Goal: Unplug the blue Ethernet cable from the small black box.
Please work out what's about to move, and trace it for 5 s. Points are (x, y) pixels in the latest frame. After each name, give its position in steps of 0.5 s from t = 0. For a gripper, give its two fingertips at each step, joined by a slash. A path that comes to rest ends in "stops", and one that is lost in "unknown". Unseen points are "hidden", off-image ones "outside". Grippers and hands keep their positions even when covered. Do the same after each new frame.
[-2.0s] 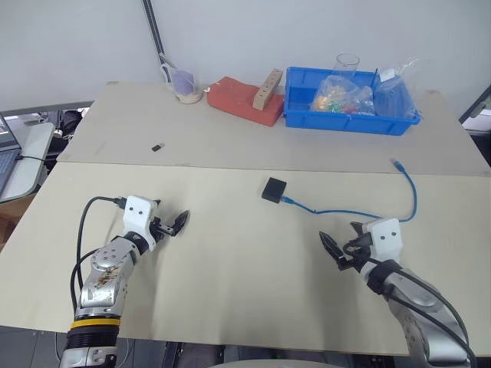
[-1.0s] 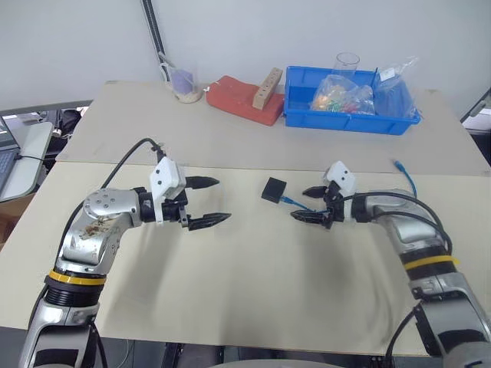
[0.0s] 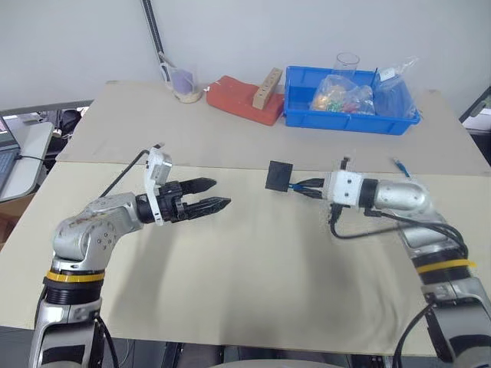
small black box: (279, 176) (249, 186) (248, 185) (252, 195) (255, 194) (257, 197) (259, 200) (259, 200) (259, 200) (257, 219) (242, 200)
blue Ethernet cable: (370, 195) (349, 199) (348, 197) (342, 202) (343, 202) (344, 204) (344, 207) (344, 207) (344, 209) (347, 216) (332, 210)
left gripper: (217, 182)/(231, 200) (247, 180)/(255, 199) (247, 185)/(252, 193) (249, 192)/(254, 204) (252, 192)/(256, 204) (254, 195)/(258, 207) (256, 198)/(259, 210) (256, 198)/(259, 210) (256, 198)/(259, 210) (254, 218)/(258, 229) (241, 199)/(245, 210)
right gripper: (295, 184)/(294, 189) (270, 186)/(270, 195) (269, 185)/(269, 196) (272, 182)/(269, 202) (272, 194)/(270, 207) (271, 199)/(269, 210) (272, 200)/(271, 211) (275, 201)/(273, 212) (275, 204)/(273, 212) (274, 223)/(271, 231) (288, 209)/(285, 228)

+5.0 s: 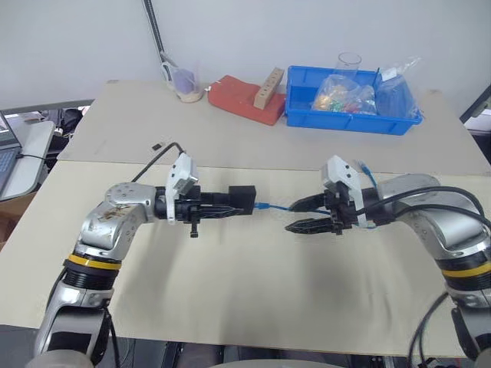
small black box: (242, 200) (251, 202) (254, 203) (255, 204) (256, 206) (256, 207) (257, 208) (257, 208) (257, 209) (252, 208) (245, 199)
blue Ethernet cable: (332, 210) (337, 209) (339, 212) (340, 213) (339, 214) (339, 217) (339, 217) (339, 217) (342, 218) (355, 220) (370, 225)
left gripper: (241, 199)/(245, 210) (248, 200)/(252, 212) (251, 201)/(254, 213) (253, 202)/(256, 214) (254, 203)/(256, 215) (254, 205)/(256, 217) (254, 205)/(257, 218) (254, 205)/(257, 218) (255, 206)/(257, 219) (250, 206)/(253, 218) (243, 199)/(247, 209)
right gripper: (288, 209)/(285, 228) (278, 204)/(276, 222) (275, 201)/(272, 219) (272, 205)/(270, 215) (270, 205)/(267, 216) (269, 208)/(267, 217) (269, 207)/(267, 219) (270, 206)/(267, 221) (273, 211)/(270, 222) (287, 221)/(284, 230) (304, 210)/(294, 226)

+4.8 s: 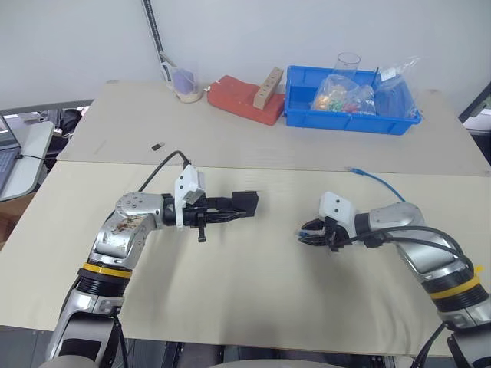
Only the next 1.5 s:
small black box: (245, 204) (245, 192) (244, 188) (242, 187)
left gripper: (243, 203)/(246, 213) (243, 192)/(248, 202) (225, 193)/(236, 209) (208, 195)/(225, 219)
right gripper: (301, 228)/(298, 239) (308, 183)/(289, 207) (322, 184)/(299, 210) (334, 193)/(311, 219)

